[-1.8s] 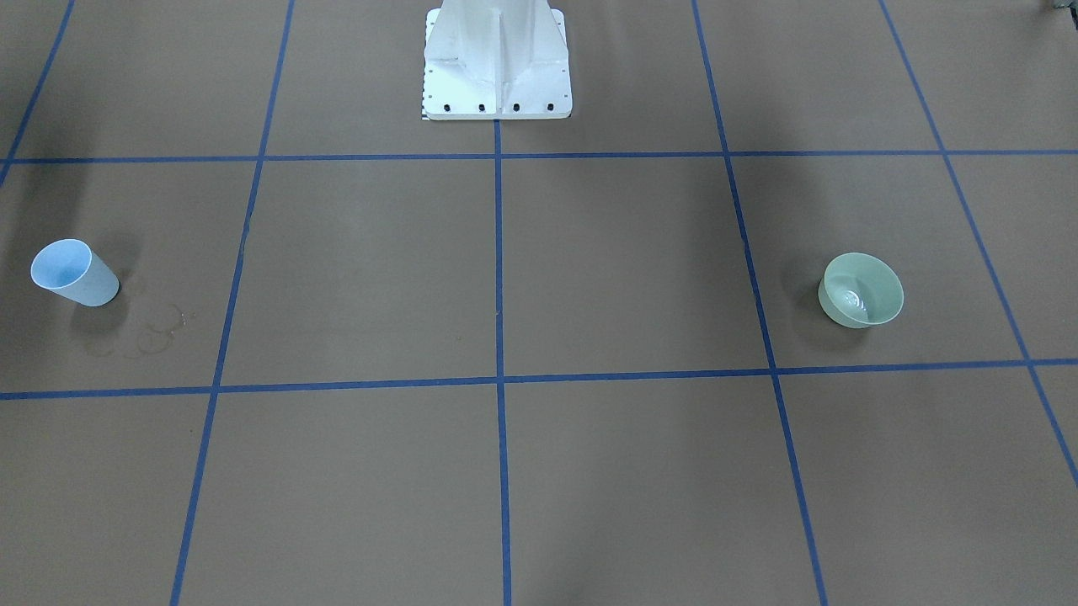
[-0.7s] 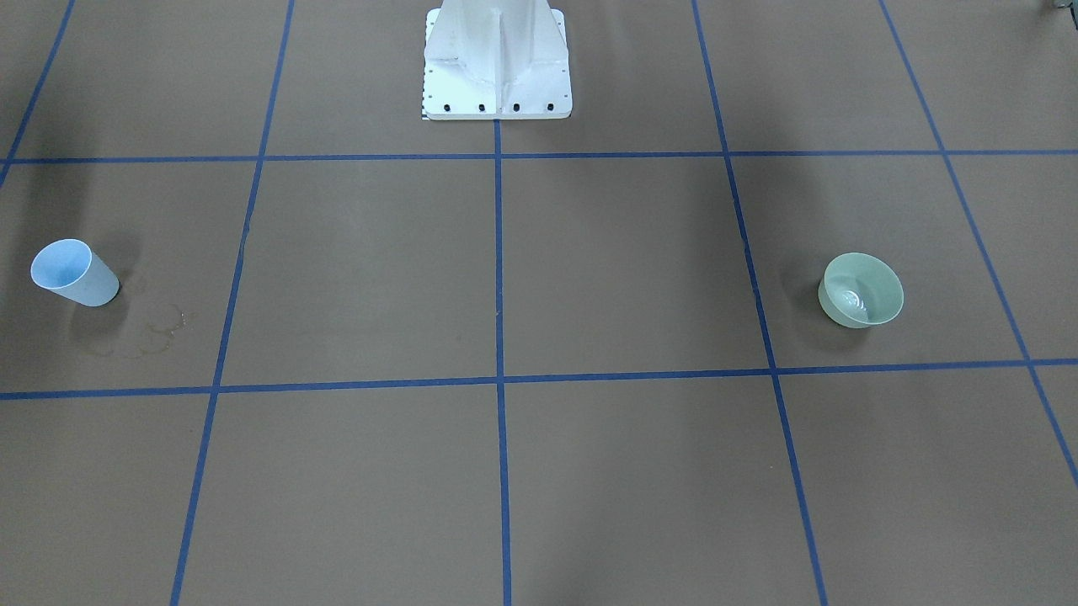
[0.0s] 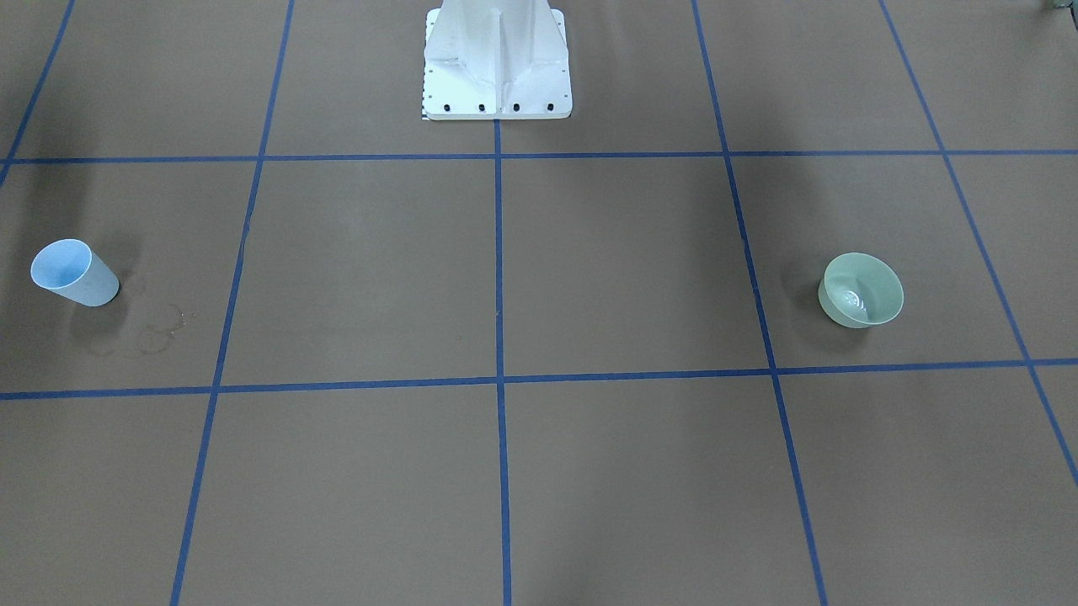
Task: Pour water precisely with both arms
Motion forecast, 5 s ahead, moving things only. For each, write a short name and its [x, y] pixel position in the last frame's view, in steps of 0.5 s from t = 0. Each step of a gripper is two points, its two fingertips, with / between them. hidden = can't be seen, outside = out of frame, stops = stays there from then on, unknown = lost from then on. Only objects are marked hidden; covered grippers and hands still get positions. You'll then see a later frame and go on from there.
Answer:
pale green bowl: [861, 290] [861, 290] [861, 290] [861, 290] [861, 290] [861, 290] [861, 290] [861, 290] [820, 279] [728, 276] [624, 276]
robot's left gripper: outside outside outside outside [1038, 227]/[977, 224] [970, 269]/[916, 268] [933, 287]/[882, 289] [900, 289]/[862, 288] [851, 281]/[850, 281] [699, 273]/[698, 273] [562, 266]/[561, 266]

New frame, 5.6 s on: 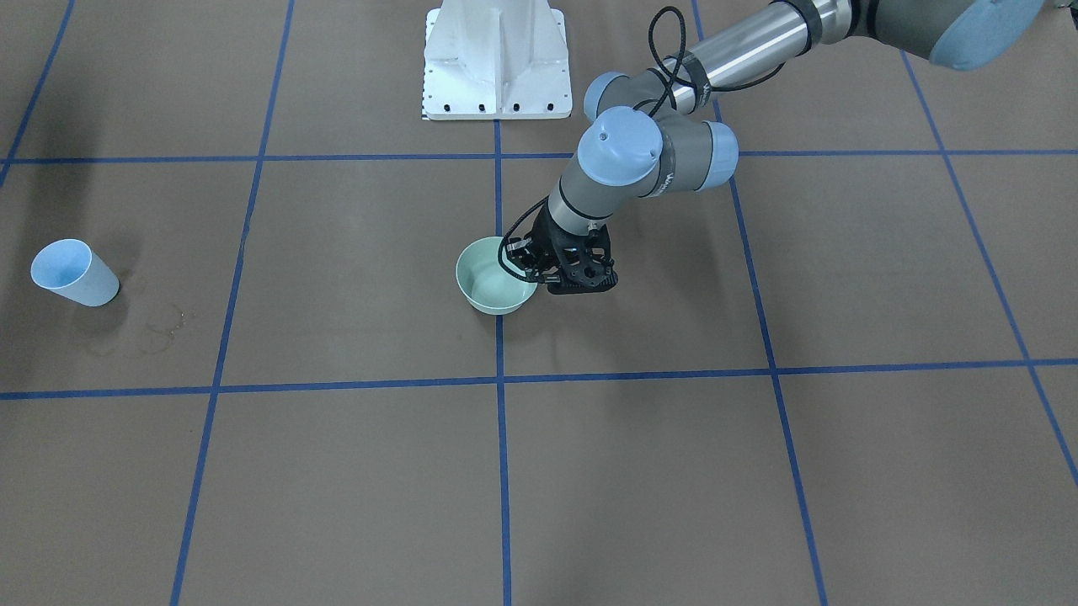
robot's left gripper: [531, 274]/[529, 274] [532, 274]/[530, 274] [536, 275]/[531, 275] [548, 262]/[505, 262] [574, 234]/[521, 235] [609, 241]/[557, 244] [616, 239]/[564, 243] stops
robot's right gripper: outside outside outside outside outside [39, 210]/outside [24, 213]/outside [44, 213]/outside [65, 216]/[6, 252] [80, 228]/[22, 264] [92, 238]/[34, 273]

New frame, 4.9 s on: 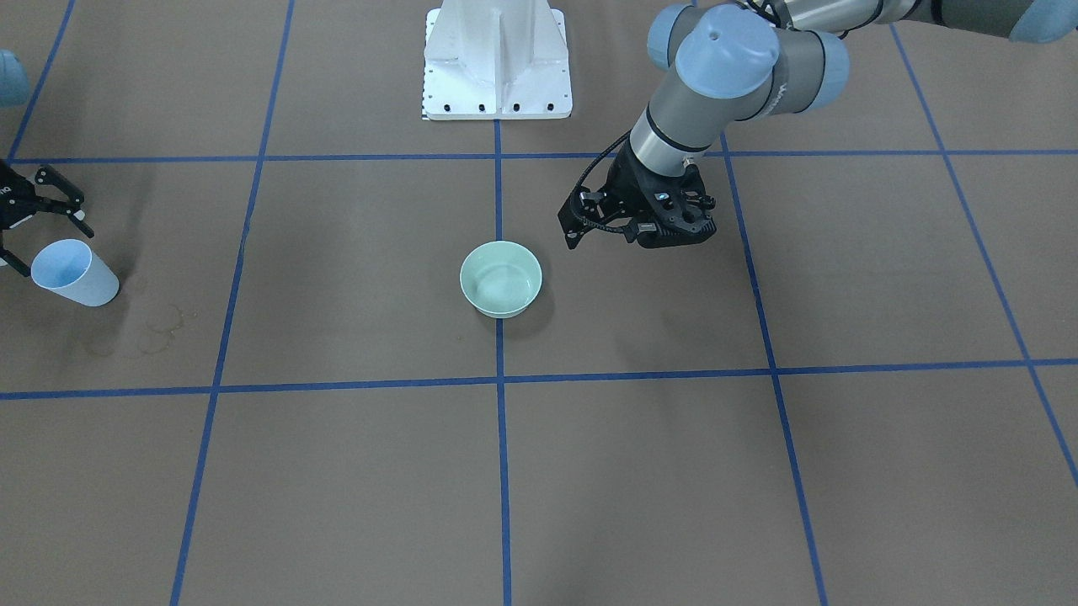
light blue cup: [74, 273] [74, 273] [74, 273] [74, 273] [74, 273] [76, 274] [81, 274] [108, 271] [204, 268] [300, 266] [378, 262]
robot's left gripper: [624, 238]/[571, 243] [625, 238]/[571, 243] [625, 238]/[571, 243] [626, 238]/[572, 243] [626, 237]/[572, 241] [627, 235]/[573, 240] [628, 235]/[574, 240] [629, 236]/[576, 241] [666, 250]/[612, 254] [763, 271]/[708, 271] [836, 281]/[780, 279]
robot's right gripper: [90, 237]/[32, 273] [96, 243]/[38, 278] [102, 249]/[45, 282] [101, 252]/[44, 284] [103, 256]/[49, 286] [105, 258]/[52, 288] [107, 263]/[61, 290] [125, 259]/[83, 286] [191, 273]/[145, 299] [330, 268]/[287, 295] [426, 241]/[386, 263]

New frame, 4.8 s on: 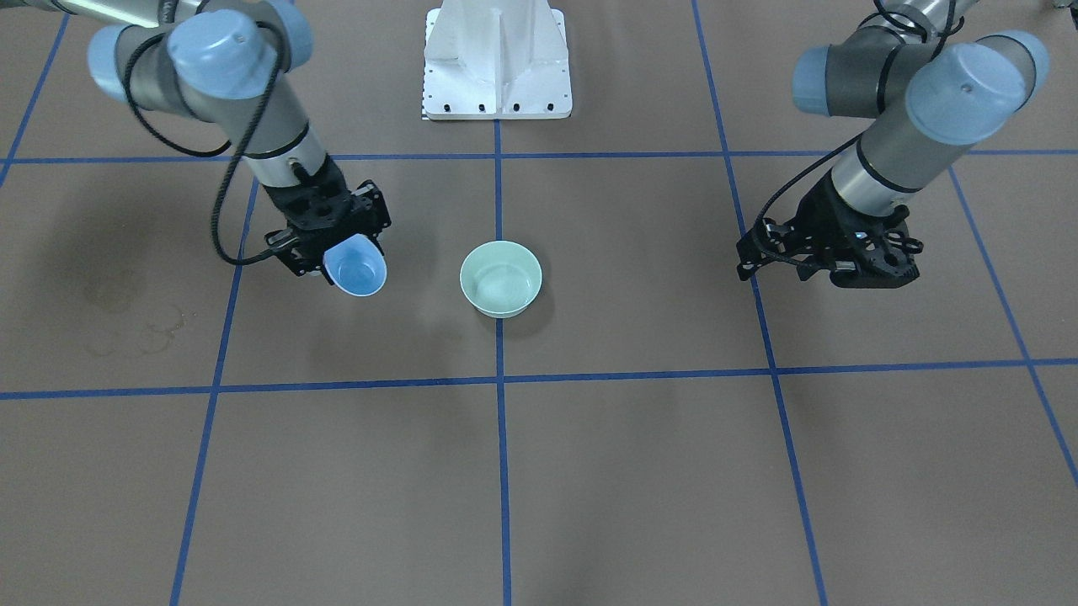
light blue cup: [355, 264] [410, 260] [460, 256] [457, 259] [454, 263] [452, 266] [457, 262] [463, 259] [462, 256] [354, 253] [246, 251]
robot's left gripper: [815, 279]/[759, 277] [844, 279]/[789, 276] [847, 278]/[792, 276] [848, 278]/[793, 276] [869, 277]/[813, 274] [875, 276]/[819, 273] [878, 274]/[823, 272] [880, 273]/[825, 271] [880, 272]/[825, 269] [879, 268]/[824, 265] [877, 264]/[821, 261]
robot's right gripper: [396, 249]/[353, 273] [451, 242]/[412, 264] [471, 243]/[441, 269] [455, 243]/[435, 271] [452, 243]/[444, 272] [451, 252]/[455, 281] [446, 258]/[458, 287] [447, 257]/[464, 287] [464, 244]/[476, 273] [430, 248]/[409, 275] [294, 238]/[248, 265]

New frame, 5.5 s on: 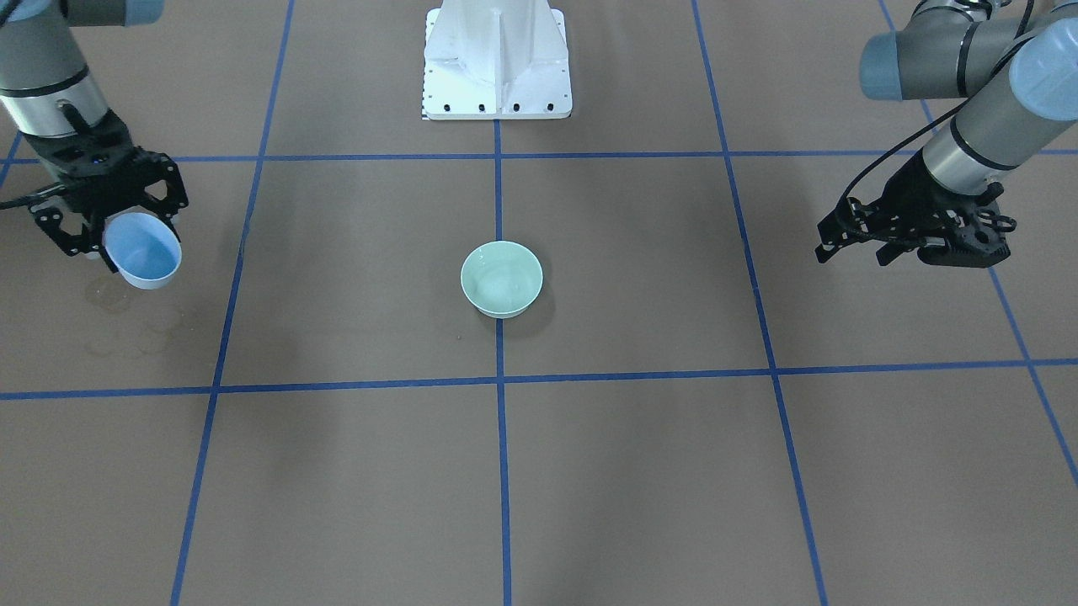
light blue cup: [143, 249] [72, 258] [56, 271] [45, 284] [37, 294] [48, 292] [58, 289] [64, 287] stops
robot's left gripper: [876, 261]/[820, 258] [875, 261]/[819, 256] [876, 260]/[818, 256] [877, 257]/[820, 252] [878, 253]/[821, 249] [879, 252]/[822, 248] [879, 253]/[822, 248] [879, 253]/[822, 248] [879, 253]/[822, 248] [871, 253]/[814, 250] [768, 254]/[713, 255]
robot's right gripper: [183, 244]/[129, 270] [101, 249]/[46, 270] [80, 271]/[28, 286] [60, 290]/[9, 298] [72, 292]/[23, 298] [81, 286]/[33, 293] [90, 287]/[42, 293] [94, 287]/[46, 293] [99, 284]/[40, 291] [99, 275]/[35, 285] [53, 264]/outside

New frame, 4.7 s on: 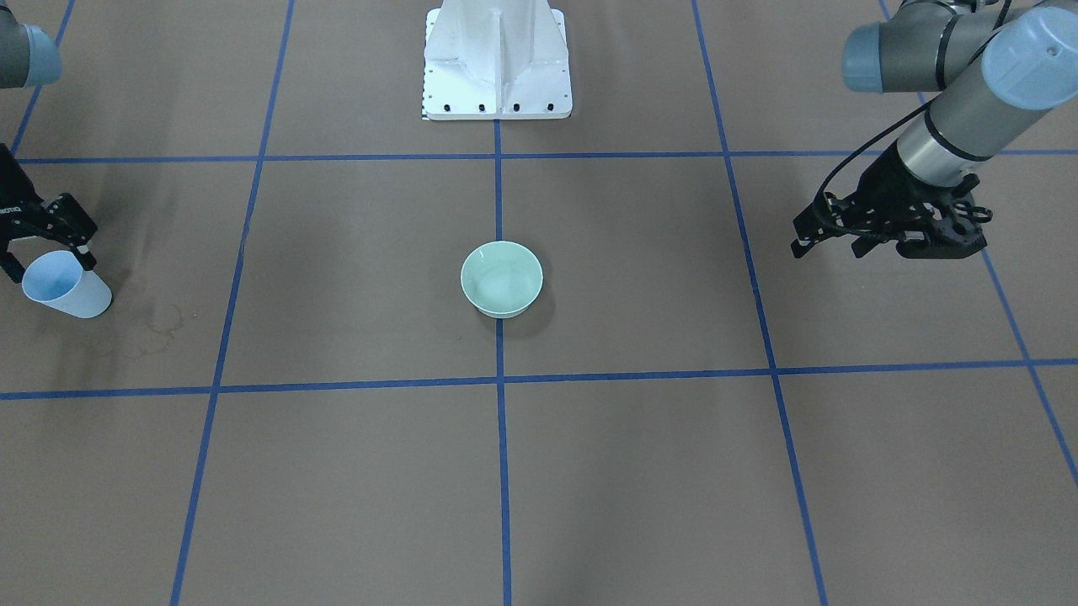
pale green bowl: [500, 279] [500, 279] [500, 279] [500, 279] [500, 279] [587, 270] [689, 264] [795, 262] [894, 261] stops
robot's left gripper: [853, 254]/[797, 252] [724, 256]/[669, 259] [596, 268]/[542, 271] [564, 271]/[518, 274] [545, 278]/[528, 279] [574, 276]/[572, 276] [773, 262]/[771, 262] [911, 267]/[910, 267] [927, 267]/[926, 267] [930, 268]/[924, 268] [971, 268]/[925, 260]
robot's right gripper: [92, 270]/[29, 280] [32, 264]/outside outside outside stops

